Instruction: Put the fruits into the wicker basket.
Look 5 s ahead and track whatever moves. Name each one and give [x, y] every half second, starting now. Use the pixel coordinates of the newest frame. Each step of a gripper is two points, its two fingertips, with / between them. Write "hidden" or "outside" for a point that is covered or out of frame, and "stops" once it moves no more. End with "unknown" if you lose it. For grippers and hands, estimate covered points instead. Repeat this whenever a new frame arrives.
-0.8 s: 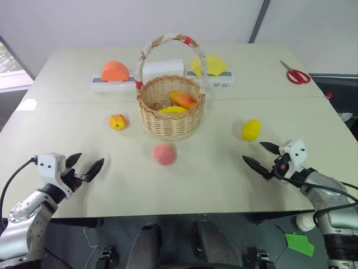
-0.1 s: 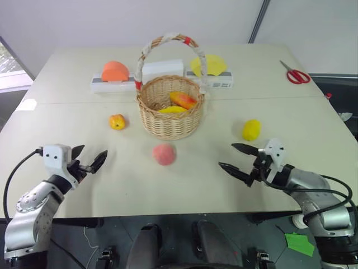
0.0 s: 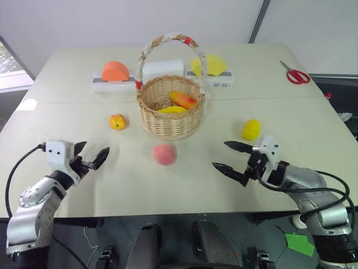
red and yellow apple: [117, 122] [119, 121] [119, 119] [123, 114] [156, 95] [165, 96] [165, 103] stops
pink peach: [164, 154] [164, 154] [164, 154] [164, 154] [164, 154] [164, 154] [166, 154] [166, 150] [159, 91] [170, 87] [172, 89]
left gripper: [87, 141]/[109, 147] [101, 123]/[123, 126] [108, 117]/[128, 120] [114, 114]/[131, 119] [146, 95]/[163, 104] [141, 97]/[157, 111] [147, 124]/[160, 144] [160, 139]/[170, 155] [150, 83]/[165, 94] [161, 74]/[180, 91] [183, 113]/[195, 136]
right gripper: [212, 163]/[224, 142] [187, 160]/[198, 133] [175, 160]/[185, 130] [171, 160]/[181, 130] [171, 153]/[181, 124] [175, 152]/[186, 125] [180, 156]/[190, 129] [182, 158]/[192, 132] [190, 154]/[201, 129] [222, 130]/[241, 114] [240, 128]/[260, 119]

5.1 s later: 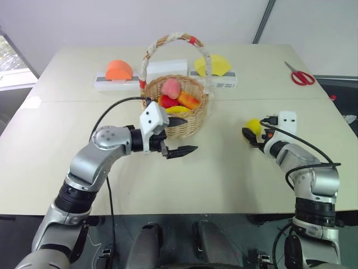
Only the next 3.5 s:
red and yellow apple: [167, 103] [165, 103] [164, 103] [164, 103] [162, 103] [180, 96] [257, 89] [278, 97]
pink peach: [171, 89] [170, 89] [169, 89] [169, 89] [167, 89] [189, 83] [271, 79] [293, 90]
yellow lemon: [253, 128] [218, 109] [184, 91] [181, 105] [180, 104] [195, 99] [265, 96] [286, 105]
wicker basket: [171, 98] [171, 98] [171, 98] [171, 98] [170, 98] [191, 91] [273, 88] [291, 97]
orange-red mango: [187, 100] [186, 100] [185, 100] [185, 100] [182, 100] [203, 96] [282, 94] [300, 105]
left gripper: [187, 122]/[198, 147] [162, 120]/[175, 141] [143, 120]/[159, 137] [147, 120]/[163, 137] [152, 117]/[169, 134] [154, 120]/[171, 136] [162, 118]/[178, 134] [163, 117]/[178, 132]
right gripper: [243, 129]/[263, 121] [208, 116]/[226, 104] [176, 101]/[193, 88] [175, 105]/[193, 84] [186, 89]/[208, 82] [219, 84]/[227, 82] [299, 93]/[306, 87] [318, 101]/[323, 96]

